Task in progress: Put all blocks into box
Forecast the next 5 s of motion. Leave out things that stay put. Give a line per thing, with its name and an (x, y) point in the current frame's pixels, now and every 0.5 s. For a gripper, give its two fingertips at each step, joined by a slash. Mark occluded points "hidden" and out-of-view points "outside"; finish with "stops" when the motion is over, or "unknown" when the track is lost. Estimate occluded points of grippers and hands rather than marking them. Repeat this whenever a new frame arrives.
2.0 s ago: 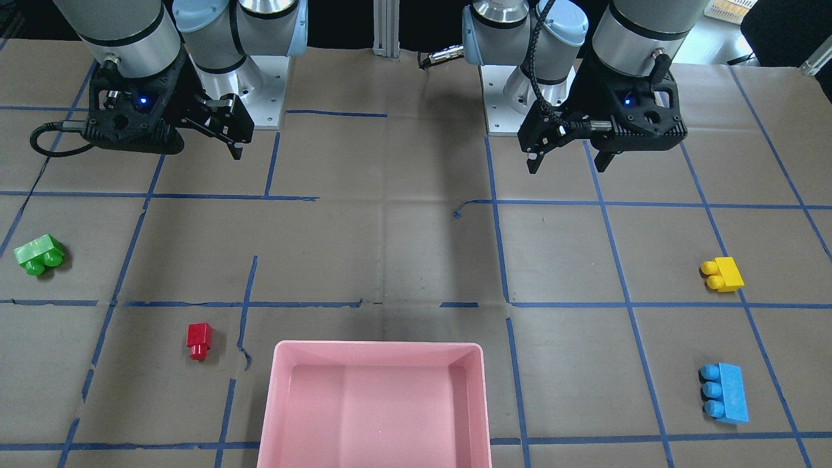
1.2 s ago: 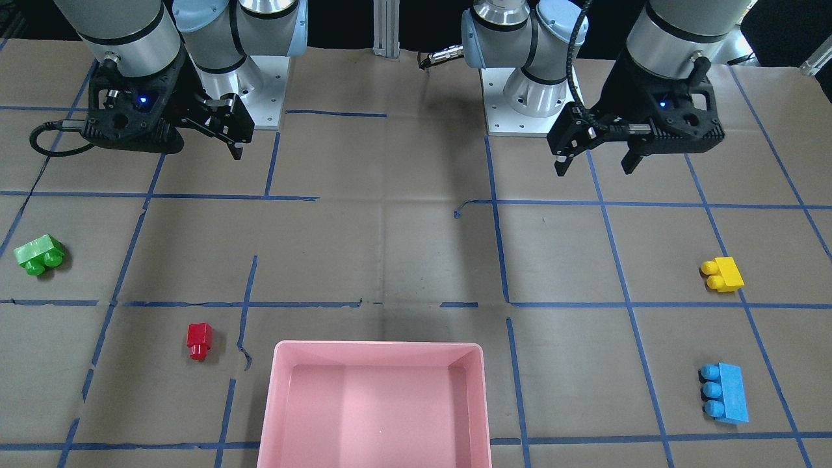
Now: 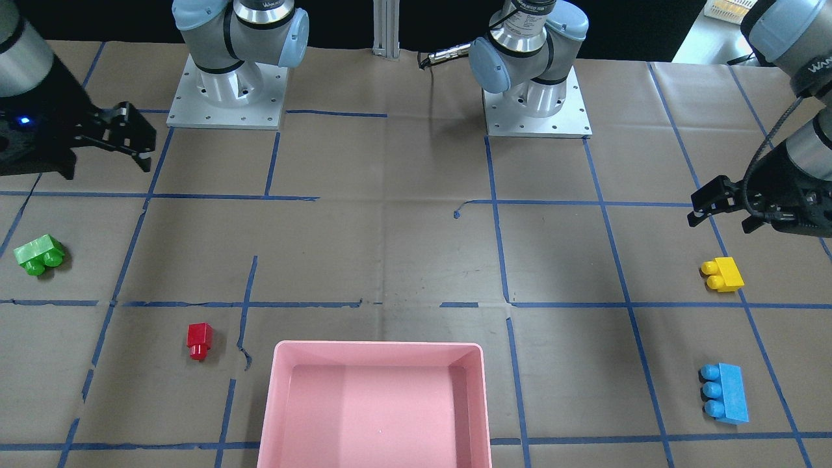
green block: (39, 254) (39, 254) (39, 254) (39, 254) (39, 254) (41, 255) (42, 255) (42, 256) (37, 256) (32, 256) (11, 268)
yellow block: (723, 273) (723, 273) (723, 273) (723, 273) (709, 287) (663, 333) (617, 379) (566, 415) (499, 427) (432, 438) (426, 439)
robot's left gripper: (738, 229)/(689, 223) (755, 264)/(707, 256) (752, 281)/(708, 275) (741, 280)/(700, 275) (733, 280)/(701, 276) (735, 300)/(707, 294) (676, 376)/(640, 363) (549, 436)/(510, 418) (462, 441)/(422, 416) (529, 448)/(469, 416) (707, 424)/(644, 411)
robot's right gripper: (151, 168)/(80, 174) (41, 171)/outside outside (12, 233)/outside (53, 247)/(3, 271) (66, 247)/(20, 271) (67, 247)/(27, 269) (66, 248)/(28, 268) (62, 247)/(28, 267) (52, 248)/(19, 267) (21, 260)/outside

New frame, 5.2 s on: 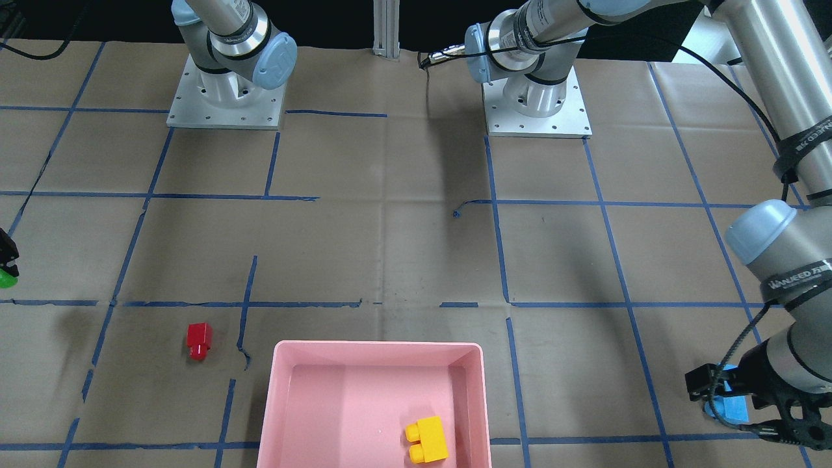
green block: (1, 274) (41, 306) (153, 336) (262, 364) (278, 390) (294, 416) (306, 434) stops
red block: (199, 339) (199, 339) hidden hidden hidden hidden hidden (199, 339) (199, 339) (195, 342) (178, 351)
blue block: (724, 393) (724, 393) (725, 393) (705, 395) (636, 398) (567, 402) (504, 402) (454, 396) stops
robot's left gripper: (745, 406)/(686, 398) (764, 401)/(709, 386) (747, 407)/(698, 392) (734, 403)/(701, 393) (715, 395)/(682, 387) (619, 405)/(584, 404) (497, 415)/(458, 414) (473, 416)/(416, 413) (505, 350)/(443, 348) (549, 264)/(484, 263) (572, 201)/(506, 202)
robot's right gripper: (16, 273)/outside (60, 306)/(7, 322) (182, 331)/(129, 342) (308, 373)/(260, 379) (352, 406)/(309, 409) (349, 403)/(289, 405) (260, 380)/(195, 384) (196, 362)/(138, 368) (217, 345)/(167, 351) (221, 351)/(180, 355) (208, 353)/(193, 354)

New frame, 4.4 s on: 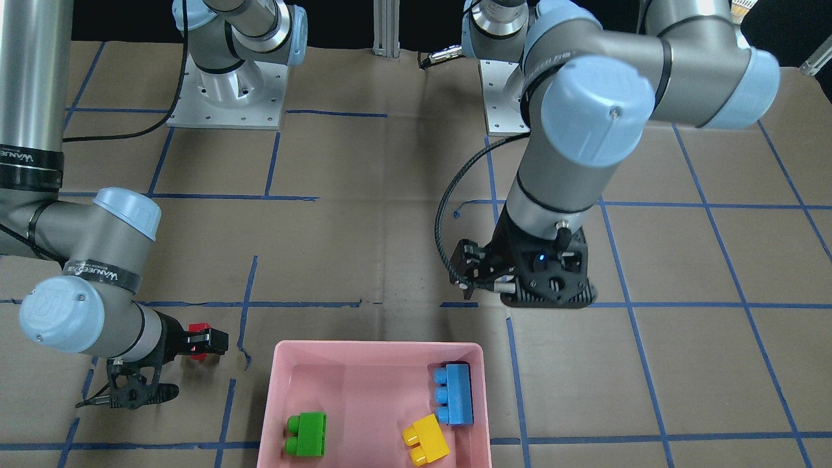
red block: (199, 339) (182, 349) (166, 359) (169, 369) (215, 382) (261, 396) (304, 415) (335, 428) stops
robot's left gripper: (539, 284)/(474, 283) (567, 211)/(501, 212) (575, 177)/(511, 178) (577, 170)/(513, 171) (577, 168)/(513, 170) (577, 165)/(513, 166) (579, 159)/(516, 162) stops
robot's right gripper: (223, 349)/(176, 354) (210, 352)/(194, 354) (193, 366)/(176, 368) (166, 390)/(147, 391) (217, 404)/(196, 404) (294, 425)/(273, 424) (347, 432)/(327, 430) (356, 433)/(308, 429) (317, 408)/(252, 406) (250, 317)/(181, 319) (244, 224)/(176, 224)

